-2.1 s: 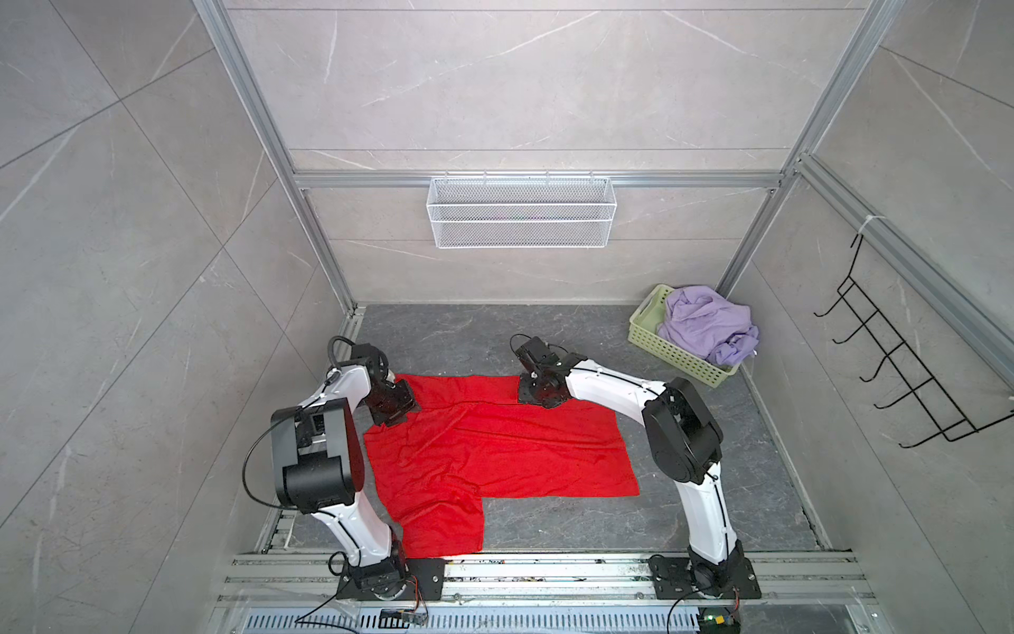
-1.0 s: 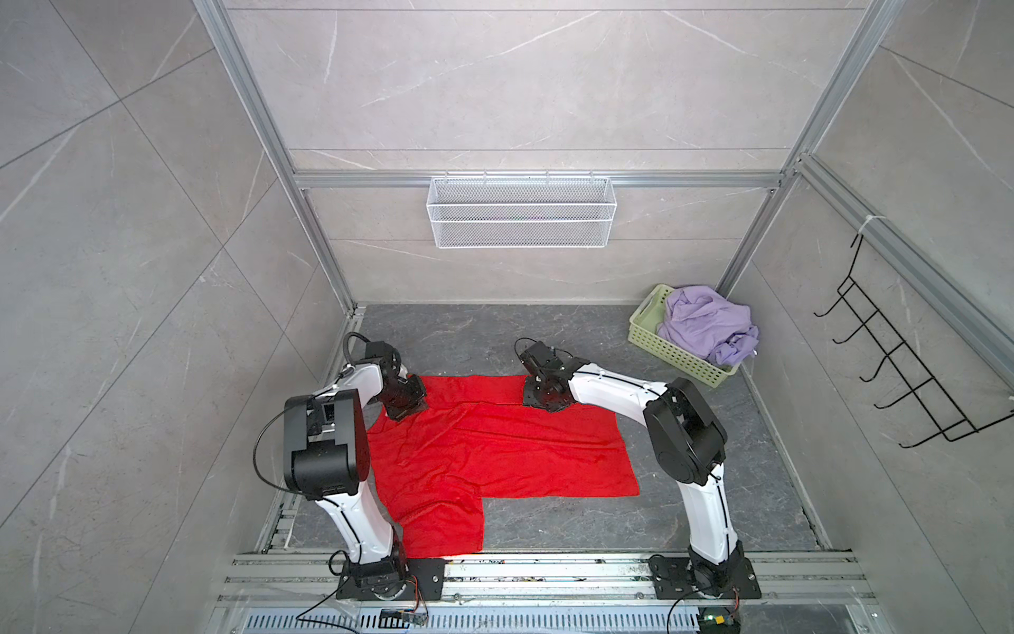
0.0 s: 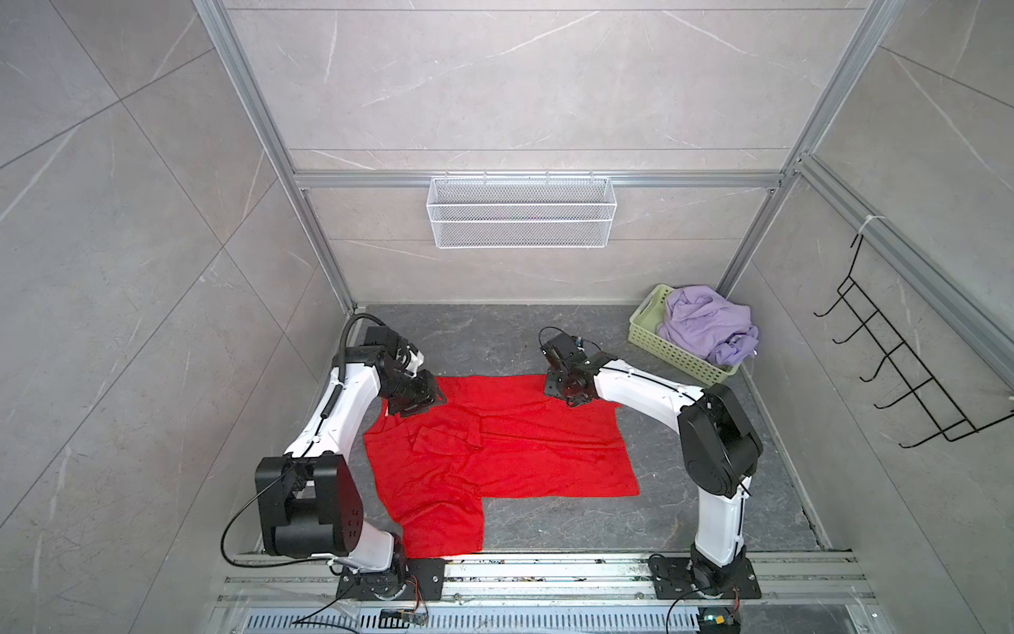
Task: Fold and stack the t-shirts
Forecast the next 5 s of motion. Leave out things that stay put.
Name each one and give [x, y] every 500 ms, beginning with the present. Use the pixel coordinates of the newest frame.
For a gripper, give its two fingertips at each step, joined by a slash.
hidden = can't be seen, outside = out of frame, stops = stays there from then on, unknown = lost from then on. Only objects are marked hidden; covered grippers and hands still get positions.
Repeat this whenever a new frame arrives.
red t-shirt: [483, 450] [483, 450] [483, 450] [483, 450] [483, 450] [482, 447] [485, 449] [485, 448] [485, 447] [482, 418] [480, 390]
robot's left gripper: [430, 408]/[446, 401] [394, 413]/[408, 403] [403, 413]/[411, 406] [407, 409]/[408, 408] [399, 402]/[399, 401] [393, 403]/[394, 403] [382, 400]/[389, 394] [408, 383]/[416, 375] [416, 381]/[423, 373] [410, 347]/[415, 339] [398, 340]/[403, 330]
robot's right gripper: [550, 386]/[568, 391] [556, 392]/[575, 397] [564, 414]/[583, 420] [568, 420]/[586, 428] [580, 417]/[597, 428] [584, 414]/[601, 425] [585, 414]/[603, 424] [561, 361]/[578, 371] [573, 369]/[588, 380] [562, 328]/[575, 339] [559, 316]/[572, 326]

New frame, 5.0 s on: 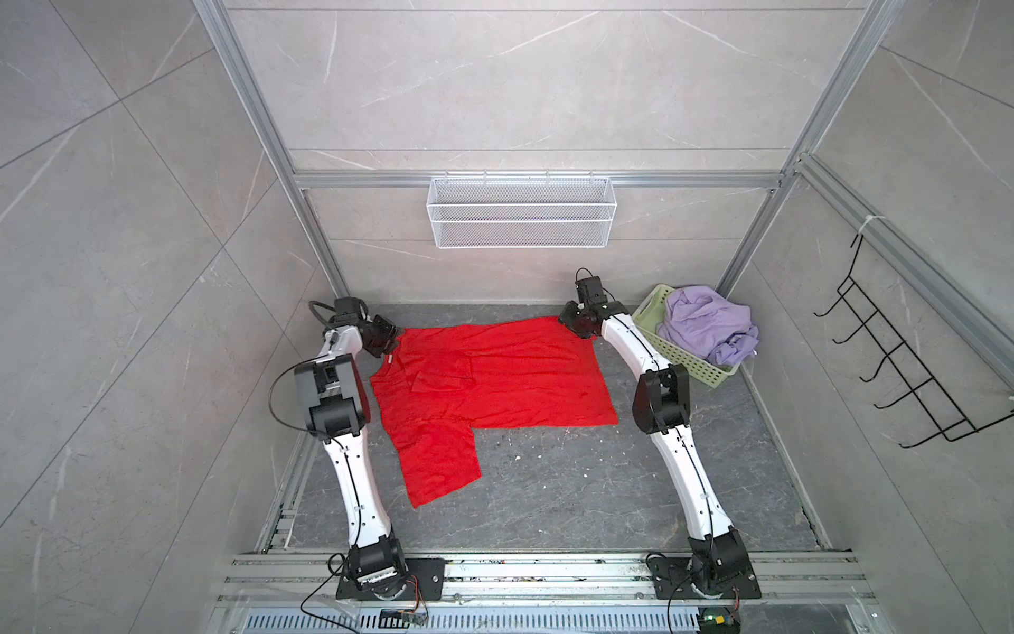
red t-shirt: [480, 390] [480, 390] [480, 390] [480, 390] [480, 390] [480, 390] [479, 391] [480, 394] [487, 386] [494, 378] [499, 371]
robot's left gripper: [398, 340]/[403, 330] [378, 352]/[385, 338] [405, 450]/[419, 435] [407, 487]/[424, 470] [410, 505]/[427, 486] [425, 490]/[427, 489] [424, 482]/[424, 482] [414, 481]/[414, 481] [414, 408]/[414, 407] [431, 338]/[431, 338] [419, 336]/[419, 336]
robot's right gripper: [559, 316]/[572, 326] [574, 336]/[591, 346] [601, 411]/[624, 426] [607, 412]/[629, 429] [606, 411]/[628, 429] [605, 415]/[625, 434] [606, 417]/[613, 424] [613, 440]/[613, 441] [611, 417]/[612, 417] [614, 388]/[614, 389] [611, 375]/[611, 375]

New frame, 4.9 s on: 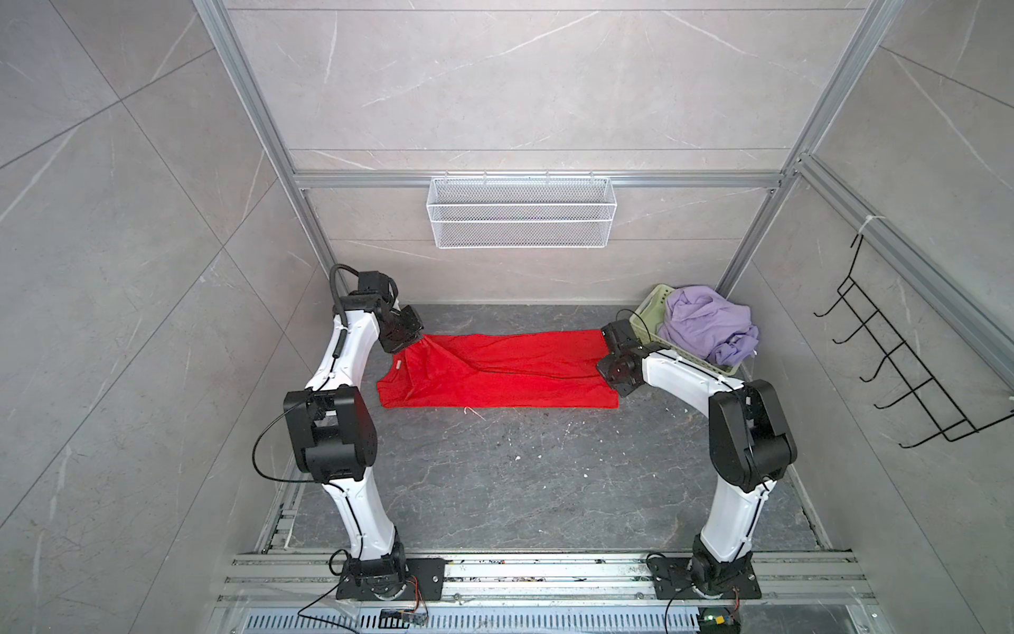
red t-shirt: [499, 371] [499, 369] [499, 369] [499, 369] [499, 369] [499, 369] [505, 397] [518, 414] stops
robot's left gripper: [422, 336]/[422, 336] [418, 329]/[418, 329] [416, 328]/[426, 315] [408, 356]/[420, 342] [417, 384]/[429, 369] [411, 380]/[422, 365] [421, 352]/[432, 339] [487, 333]/[498, 322] [475, 334]/[487, 323] [495, 355]/[509, 345] [507, 346]/[520, 335]
robot's right gripper: [611, 378]/[611, 378] [610, 377]/[610, 377] [600, 357]/[611, 372] [587, 347]/[600, 362] [554, 343]/[567, 355] [546, 342]/[558, 352] [544, 398]/[559, 408] [519, 439]/[537, 448] [535, 457]/[559, 464] [543, 451]/[566, 458] [534, 453]/[556, 460]

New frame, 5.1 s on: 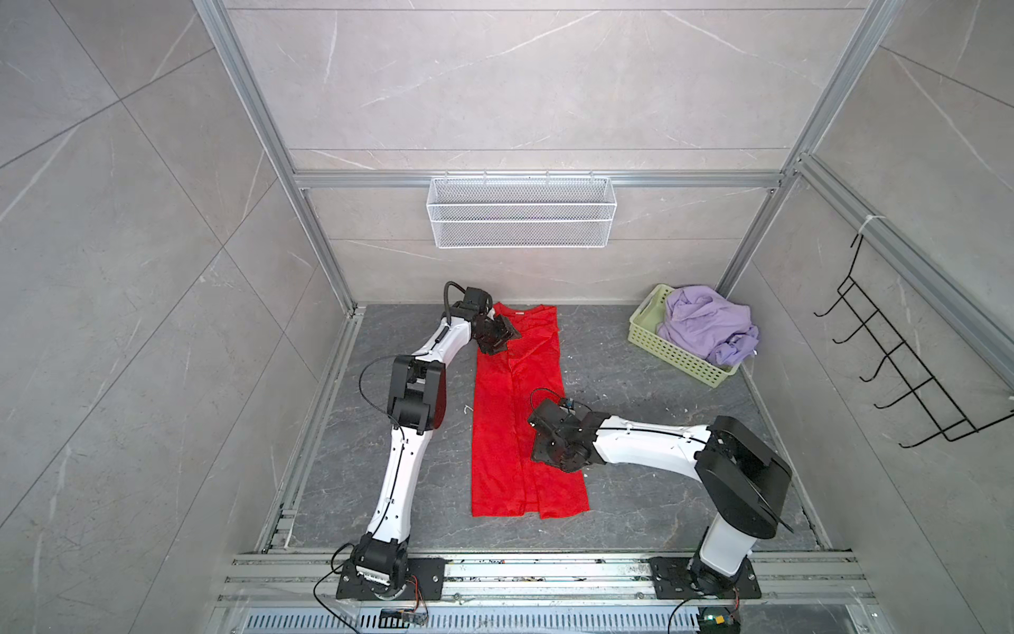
red t-shirt: [523, 415] [523, 415] [523, 415] [523, 415] [523, 415] [524, 414] [521, 384] [521, 374] stops
robot's left gripper: [509, 346]/[521, 335] [479, 353]/[497, 342] [456, 488]/[475, 473] [462, 521]/[478, 506] [477, 512]/[478, 510] [480, 502]/[480, 502] [493, 420]/[493, 420] [488, 381]/[488, 381] [484, 374]/[484, 373] [467, 364]/[478, 351] [461, 412]/[477, 396]
robot's right gripper: [534, 451]/[556, 458] [575, 419]/[599, 427] [583, 484]/[605, 491] [571, 495]/[591, 501] [575, 501]/[580, 503] [582, 495]/[583, 495] [559, 423]/[559, 423] [552, 386]/[553, 386] [545, 365]/[553, 371] [556, 342]/[564, 353] [557, 409]/[569, 420]

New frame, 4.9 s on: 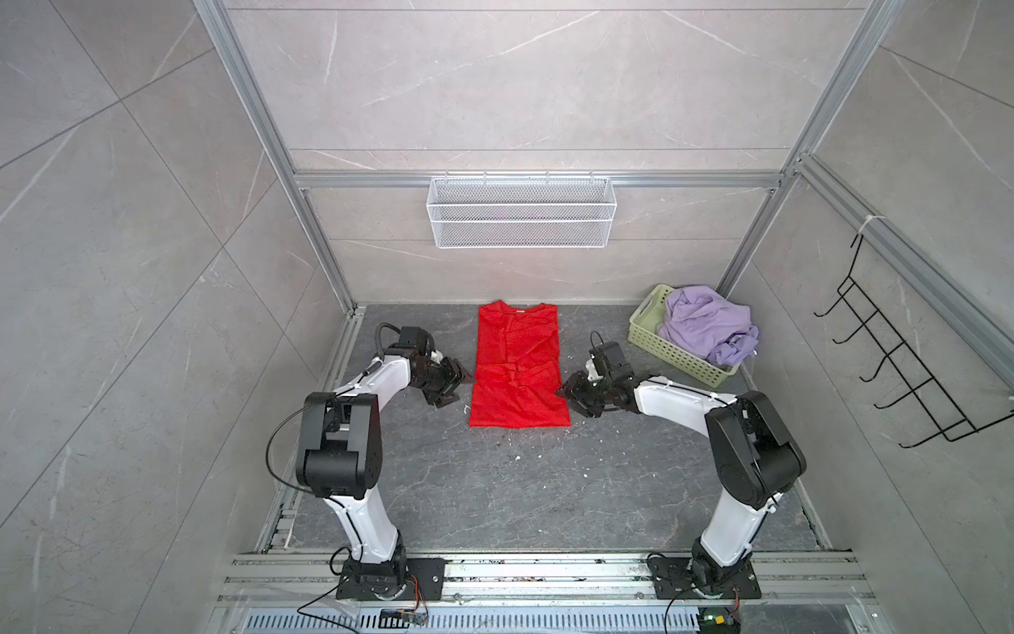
red t-shirt: [518, 368] [518, 368] [518, 366] [520, 355] [520, 353] [513, 371] [515, 409] [515, 414] [513, 407] [512, 400] [510, 395]
robot's left gripper: [461, 397]/[476, 381] [472, 438]/[486, 418] [483, 419]/[484, 419] [492, 385]/[492, 384] [492, 381]/[492, 381] [483, 412]/[484, 412] [484, 460]/[484, 460] [485, 458]/[486, 457] [483, 389]/[483, 388] [476, 369]/[477, 367] [457, 367]/[466, 350]
robot's right gripper: [556, 393]/[567, 404] [552, 423]/[565, 437] [544, 411]/[554, 427] [537, 410]/[545, 431] [544, 406]/[546, 424] [554, 428]/[555, 429] [574, 458]/[575, 459] [567, 436]/[568, 436] [542, 376]/[542, 377] [526, 357]/[529, 360] [528, 336]/[540, 349]

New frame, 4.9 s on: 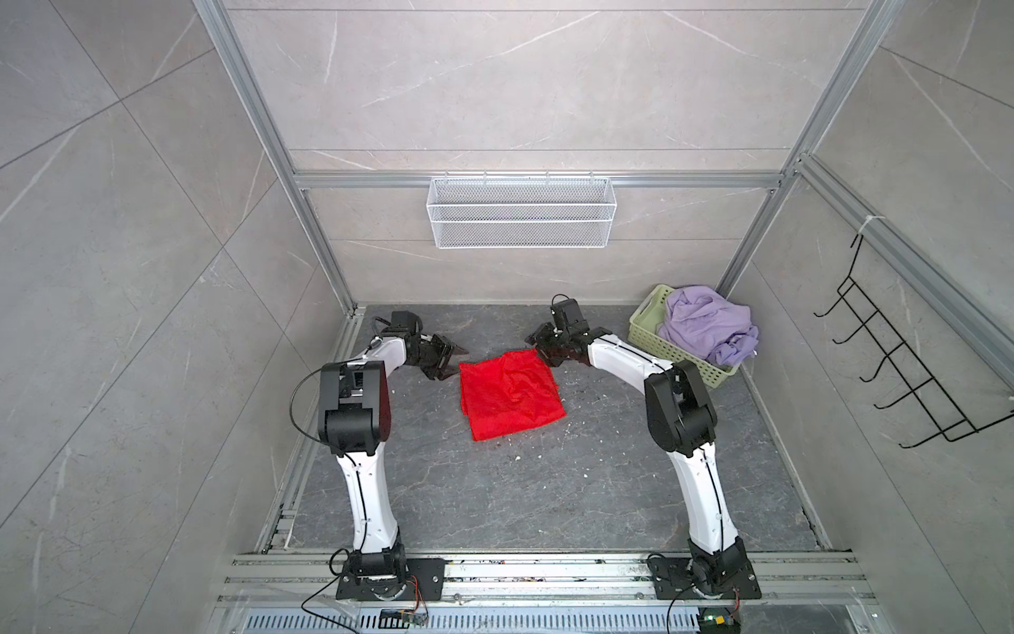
red t-shirt: [510, 395] [510, 395] [511, 394] [510, 396] [505, 398] [504, 399] [440, 424] [423, 432] [423, 433] [363, 455] [368, 456]
robot's left gripper: [462, 368]/[469, 352] [485, 361]/[498, 346] [486, 372]/[496, 357] [481, 376]/[490, 360] [495, 368]/[514, 360] [490, 414]/[512, 414] [415, 442]/[439, 440] [458, 403]/[484, 398] [465, 429]/[493, 420] [407, 458]/[434, 438] [401, 406]/[429, 386]
robot's right gripper: [525, 339]/[536, 353] [510, 349]/[524, 360] [518, 357]/[527, 365] [534, 360]/[544, 368] [573, 334]/[592, 343] [615, 386]/[636, 397] [612, 385]/[633, 396] [605, 383]/[627, 395] [608, 381]/[638, 398] [602, 377]/[633, 394] [596, 375]/[627, 392]

